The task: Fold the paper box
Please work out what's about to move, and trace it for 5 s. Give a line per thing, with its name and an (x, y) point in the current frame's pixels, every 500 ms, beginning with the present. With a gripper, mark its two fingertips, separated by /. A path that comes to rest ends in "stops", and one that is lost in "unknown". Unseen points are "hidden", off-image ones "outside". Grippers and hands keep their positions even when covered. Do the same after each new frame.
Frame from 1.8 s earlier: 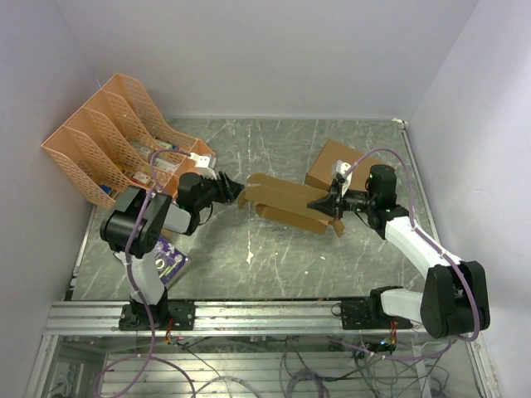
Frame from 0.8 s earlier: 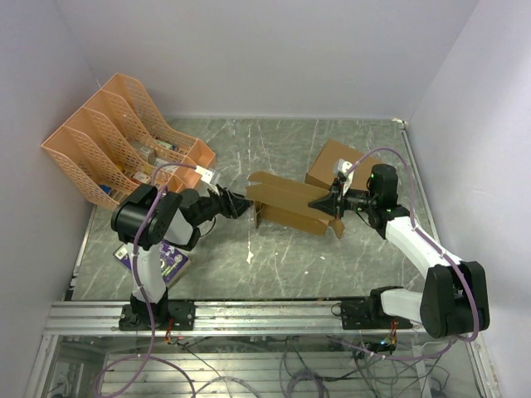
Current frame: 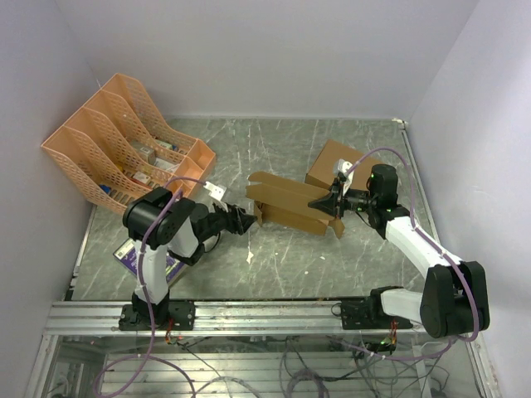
robot's left gripper: (246, 210)/(257, 217) (249, 207)/(261, 215) (252, 204)/(266, 213) (252, 200)/(266, 206) (262, 204)/(262, 204) (259, 202)/(262, 203) (256, 202)/(263, 204) (245, 207)/(262, 211) (234, 198)/(258, 206) (222, 170)/(243, 176) (211, 172)/(234, 179)
robot's right gripper: (309, 203)/(309, 202) (309, 204)/(309, 203) (308, 204)/(308, 203) (307, 206)/(307, 205) (306, 206)/(306, 205) (306, 205)/(306, 204) (306, 205)/(306, 204) (306, 204)/(306, 203) (306, 197)/(307, 196) (307, 187)/(307, 186) (302, 187)/(302, 186)

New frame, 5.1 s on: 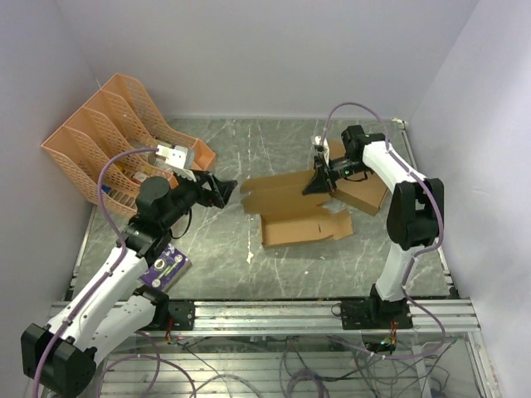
brown folding paper box: (295, 210) (293, 209) (292, 206) (291, 203) (293, 204) (284, 183) (272, 189) (259, 197) (258, 197) (261, 195) (262, 195)
robot's left gripper: (211, 173)/(234, 180) (232, 176)/(246, 185) (235, 187)/(246, 201) (254, 187)/(258, 194) (260, 192)/(260, 192) (252, 177)/(252, 177) (244, 186)/(244, 186) (241, 192)/(241, 192) stops
robot's right gripper: (302, 192)/(302, 191) (302, 194)/(301, 193) (301, 185)/(301, 184) (300, 185)/(300, 185) (301, 185)/(301, 184) (327, 170)/(334, 155) (312, 181)/(322, 167) (294, 183)/(302, 168) (292, 181)/(298, 168) (289, 189)/(299, 186) (286, 195)/(292, 194)

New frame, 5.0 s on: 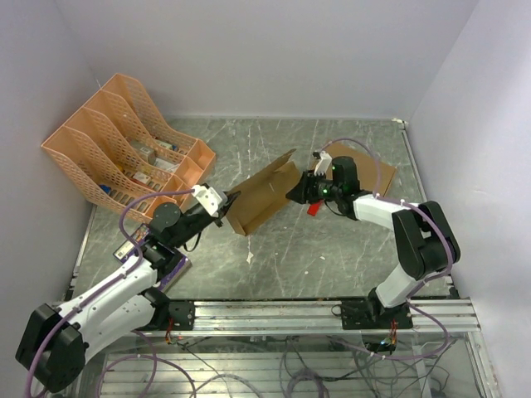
brown folding paper box: (262, 195) (264, 198) (262, 198) (262, 199) (262, 199) (261, 203) (262, 207) stops
robot's left gripper: (239, 191)/(239, 191) (242, 193)/(242, 193) (241, 192)/(241, 192) (242, 192)/(242, 192) (242, 194)/(242, 194) (243, 196)/(243, 196) (242, 200)/(242, 200) (245, 201)/(245, 201) stops
robot's right gripper: (287, 195)/(293, 194) (280, 198)/(281, 196) (283, 200)/(284, 199) (296, 203)/(297, 202) (289, 202)/(290, 201) (280, 209)/(281, 208) (280, 223)/(280, 222) (293, 186)/(293, 186) (285, 184)/(286, 184) (282, 195)/(282, 195) (274, 197)/(275, 196)

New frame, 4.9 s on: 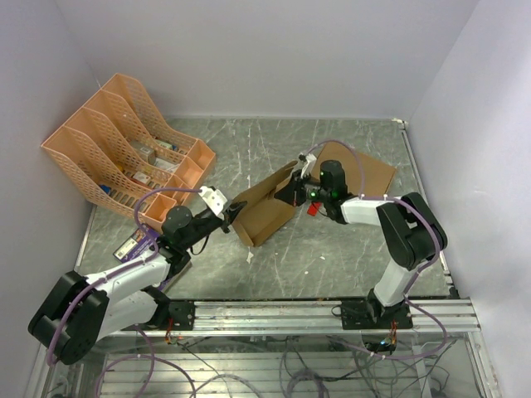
brown folding paper box: (265, 206) (265, 206) (265, 206) (266, 204) (269, 196) (268, 196) (266, 199) (268, 202) (269, 204) stops
robot's left gripper: (246, 201)/(246, 201) (245, 201)/(245, 201) (244, 200)/(244, 200) (243, 198)/(243, 198) (248, 190)/(248, 190) (252, 188)/(252, 188) (251, 190)/(251, 190) (253, 193)/(253, 193) (253, 196)/(253, 196) (252, 198)/(252, 198) (249, 194)/(249, 194)
robot's right gripper: (274, 195)/(275, 195) (281, 192)/(282, 191) (303, 188)/(314, 177) (301, 182)/(304, 179) (303, 174)/(303, 174) (289, 189)/(290, 189) (290, 190)/(291, 188) (294, 194)/(297, 190) (300, 196)/(303, 189) (301, 191)/(308, 182) (303, 185)/(312, 172)

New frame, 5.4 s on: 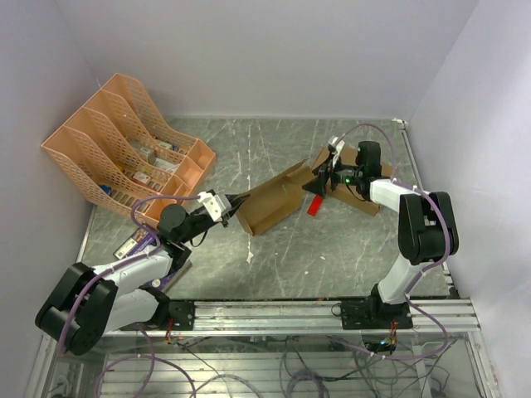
brown folding paper box: (272, 199) (271, 196) (270, 193) (270, 195) (271, 205) (272, 211) (272, 213) (271, 216) (273, 213) (274, 215) (275, 218)
robot's left gripper: (249, 194)/(249, 194) (250, 196)/(250, 196) (251, 192)/(251, 192) (251, 192)/(251, 192) (251, 202)/(251, 202) (256, 210)/(256, 210) (257, 213)/(257, 213) (255, 215)/(255, 215) (254, 215)/(254, 215) (257, 221)/(257, 221) (259, 223)/(259, 223)
robot's right gripper: (303, 186)/(311, 172) (306, 172)/(306, 171) (308, 179)/(308, 178) (301, 183)/(302, 182) (302, 192)/(303, 191) (303, 201)/(304, 200) (303, 206)/(304, 205) (298, 207)/(301, 203) (311, 196)/(316, 189) (319, 163)/(320, 161) (311, 182)/(313, 179)

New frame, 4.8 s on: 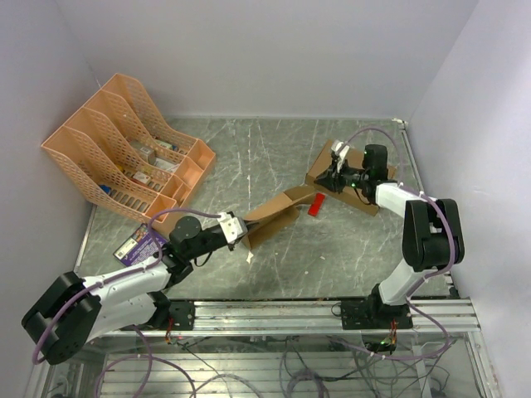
robot's right gripper: (314, 181)/(316, 178) (307, 195)/(308, 191) (300, 210)/(300, 201) (296, 212)/(298, 203) (294, 217)/(298, 210) (292, 214)/(296, 207) (290, 221)/(295, 215) (291, 219)/(295, 214) (292, 219)/(295, 214) stops

